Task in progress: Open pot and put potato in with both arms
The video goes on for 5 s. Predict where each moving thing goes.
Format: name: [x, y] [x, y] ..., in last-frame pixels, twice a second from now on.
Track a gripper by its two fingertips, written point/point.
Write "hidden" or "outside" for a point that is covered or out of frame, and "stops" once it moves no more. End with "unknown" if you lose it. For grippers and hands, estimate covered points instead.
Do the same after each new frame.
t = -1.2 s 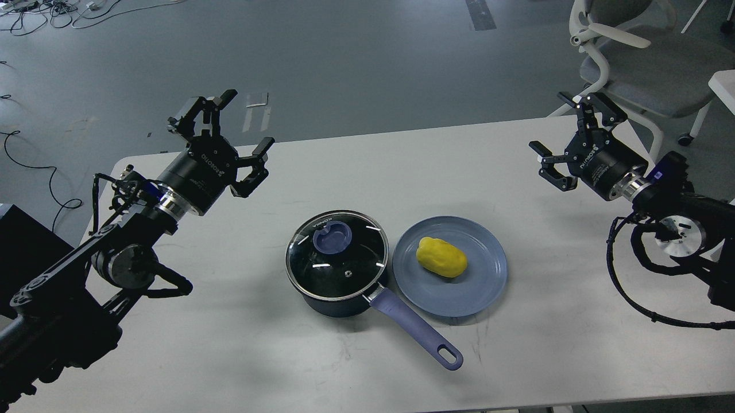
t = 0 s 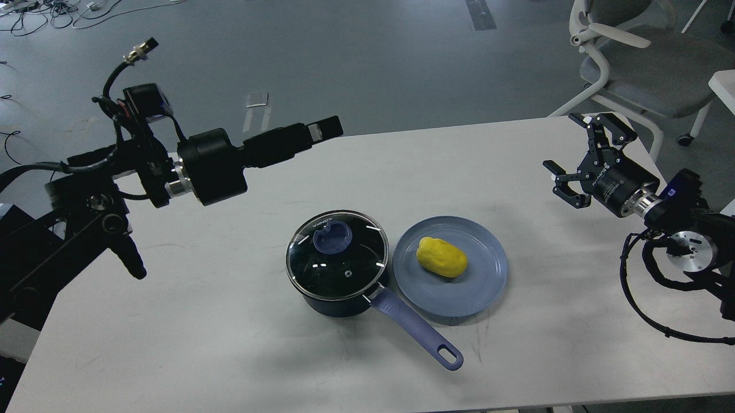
glass lid with blue knob: [336, 254] [336, 254] [336, 253] [336, 251] [284, 211] [182, 255] [191, 283] [197, 293] stops
robot's left gripper: [338, 116]/[325, 126] [354, 230]/[327, 195] [350, 255]/[325, 222] [351, 243]/[340, 229] [296, 204]/[285, 190] [191, 247]/[176, 237] [203, 279]/[184, 268] [206, 279]/[171, 263] [143, 96]/[140, 130] outside/[129, 49] outside/[133, 49]
robot's right gripper: [576, 114]/[549, 157] [576, 119]/[549, 162] [576, 120]/[550, 163] [575, 122]/[549, 165] [573, 122]/[547, 165] [572, 122]/[546, 165] [575, 122]/[549, 166] [574, 119]/[549, 163] [482, 125]/[506, 148] [439, 241]/[466, 212] [431, 266]/[452, 231]

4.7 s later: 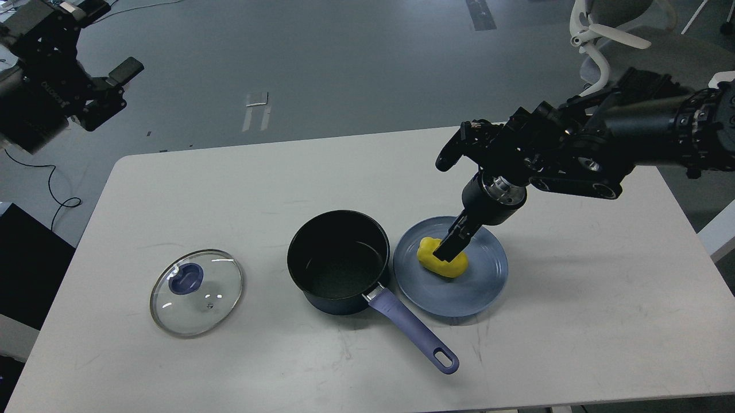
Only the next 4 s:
yellow potato: [442, 257] [442, 257] [442, 257] [435, 221] [363, 202] [362, 224] [357, 235] [334, 267] [319, 263]
robot's left gripper: outside/[130, 48] outside/[134, 49] outside/[134, 49] outside/[135, 49] outside/[135, 48] outside/[134, 47] outside/[135, 49] outside/[135, 49] [139, 6]/[177, 62]
robot's right gripper: [440, 253]/[464, 220] [426, 270]/[447, 235] [435, 260]/[441, 249] [430, 227]/[434, 219] [355, 205]/[361, 198] [356, 224]/[364, 219] [342, 233]/[370, 222] [315, 211]/[351, 202] [443, 56]/[453, 96]

